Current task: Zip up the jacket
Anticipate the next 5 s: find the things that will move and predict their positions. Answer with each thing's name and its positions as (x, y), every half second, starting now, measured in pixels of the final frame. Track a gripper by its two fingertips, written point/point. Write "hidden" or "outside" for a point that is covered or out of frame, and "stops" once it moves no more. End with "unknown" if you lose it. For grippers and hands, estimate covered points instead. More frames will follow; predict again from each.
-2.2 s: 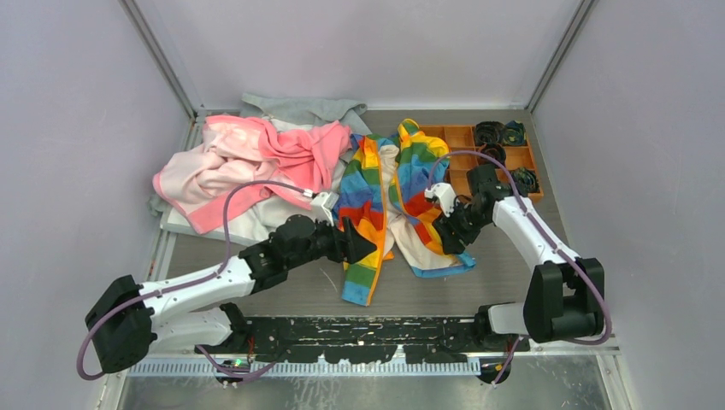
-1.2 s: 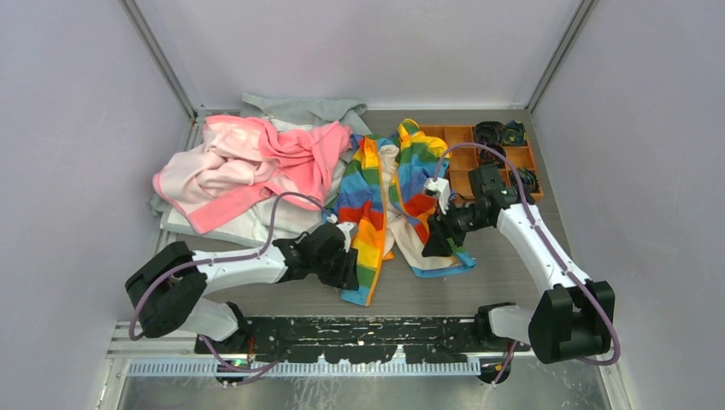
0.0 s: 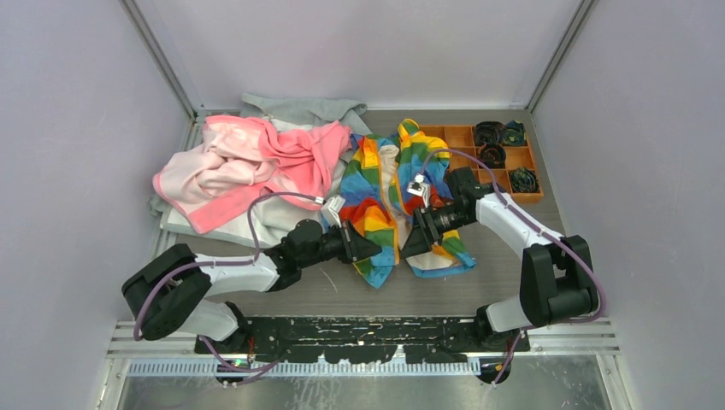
robot's left gripper: (379, 247)/(380, 247) (385, 246)/(385, 246) (385, 250)/(392, 250) (391, 254)/(397, 254) (397, 256)/(399, 256) (398, 255)/(398, 255) (396, 255)/(397, 255) (391, 251)/(391, 251) stops
robot's right gripper: (400, 256)/(404, 251) (395, 252)/(395, 252) (394, 252)/(394, 252) (394, 252)/(394, 251) (395, 249)/(395, 249) (398, 245)/(399, 245) (423, 238)/(427, 230) (447, 259)/(464, 237) (454, 266)/(466, 252) (458, 261)/(464, 254) (460, 257)/(460, 256)

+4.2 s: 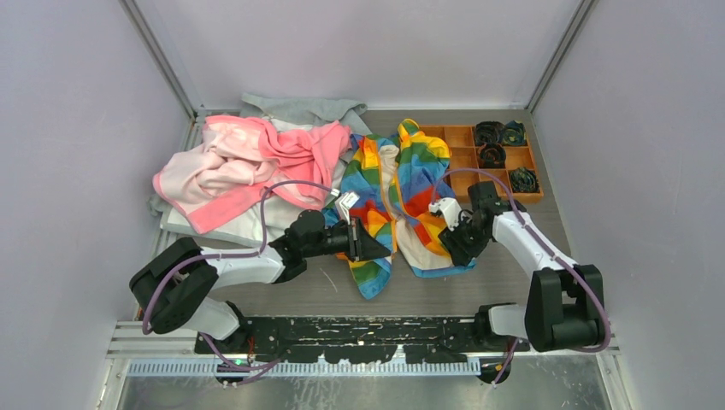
robot's right gripper: (455, 263)/(464, 253) (458, 260)/(463, 255) (455, 257)/(455, 257) (423, 246)/(423, 246) (414, 248)/(414, 248) (415, 242)/(415, 242) stops

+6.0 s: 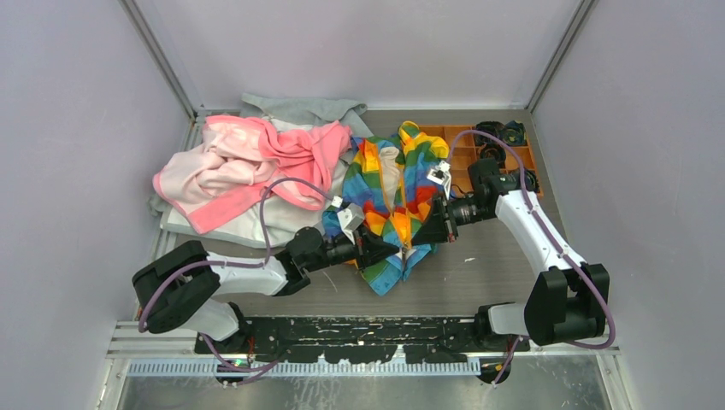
robot's left gripper: (399, 247)/(399, 248) (399, 251)/(400, 252) (401, 255)/(402, 256) (405, 260)/(405, 261) (405, 263)/(406, 263) (409, 269)/(409, 269) (411, 268)/(411, 268) (410, 280)/(410, 280) (409, 282)/(410, 282) stops
robot's right gripper: (412, 240)/(412, 240) (412, 240)/(412, 240) (412, 243)/(412, 243) (413, 240)/(413, 240) (414, 245)/(414, 245) (413, 250)/(413, 250) (417, 247)/(418, 246) (419, 248)/(423, 244) (429, 255)/(433, 236) (439, 273)/(425, 249) (440, 295)/(425, 276)

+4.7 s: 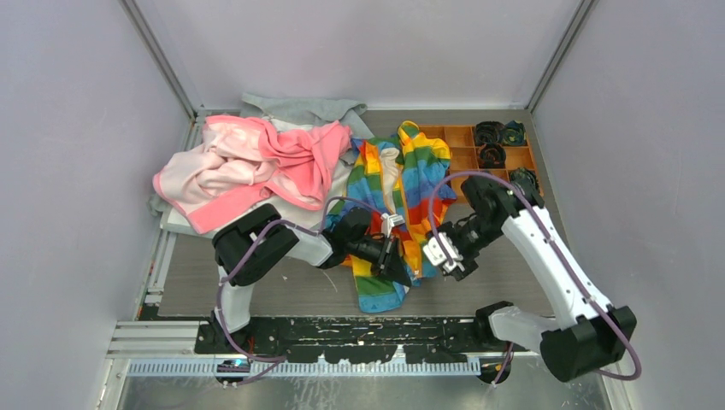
robot's right gripper: (442, 274)/(427, 252) (430, 296)/(417, 279) (421, 288)/(412, 275) (418, 287)/(413, 279) (417, 288)/(413, 282) (417, 286)/(415, 283) (417, 284)/(416, 283) (416, 283)/(416, 283) (418, 281)/(418, 281) (413, 272)/(413, 272) (414, 271)/(414, 271)

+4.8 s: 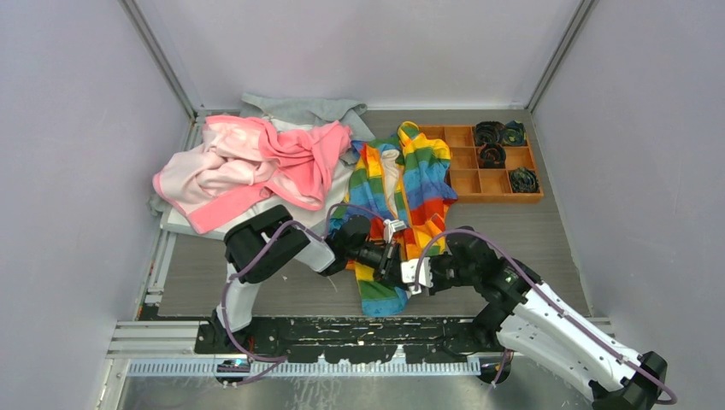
robot's left gripper: (413, 291)/(413, 291) (412, 292)/(413, 292) (412, 293)/(412, 293) (409, 296)/(410, 296) (406, 298)/(407, 298) (396, 280)/(403, 281) (365, 233)/(387, 238) (367, 232)/(387, 232) (379, 235)/(380, 235) (385, 230)/(386, 231) (384, 221)/(386, 222)
robot's right gripper: (413, 271)/(413, 271) (409, 266)/(409, 266) (414, 258)/(414, 258) (410, 233)/(410, 233) (417, 264)/(417, 249) (423, 266)/(423, 247) (423, 248)/(431, 232) (411, 230)/(413, 228) (408, 231)/(408, 231) (407, 234)/(407, 233) (409, 225)/(411, 224)

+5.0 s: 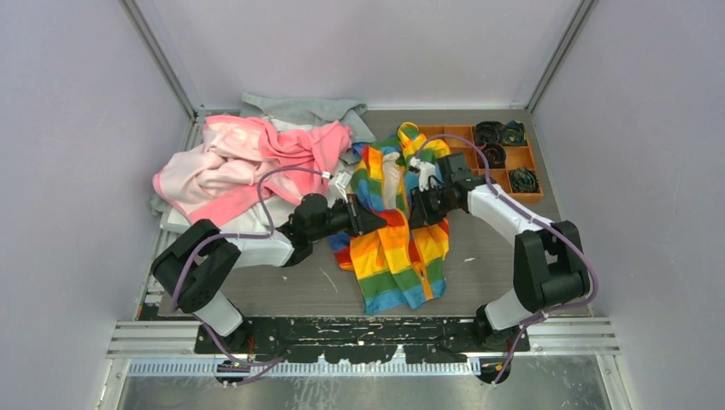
robot's left gripper: (385, 222)/(386, 222) (356, 225)/(366, 223) (349, 230)/(360, 230) (380, 279)/(399, 280) (408, 283)/(417, 282) (411, 281)/(412, 281) (405, 280)/(406, 281) (396, 279)/(397, 280) (390, 282)/(391, 283) (388, 287)/(389, 288) (386, 289)/(387, 289)
robot's right gripper: (408, 227)/(411, 226) (408, 224)/(412, 220) (418, 260)/(417, 248) (421, 263)/(421, 256) (420, 261)/(420, 254) (419, 264)/(419, 258) (416, 264)/(416, 260) (407, 276)/(407, 273) (410, 278)/(405, 258) (411, 286)/(398, 266) (405, 286)/(395, 272)

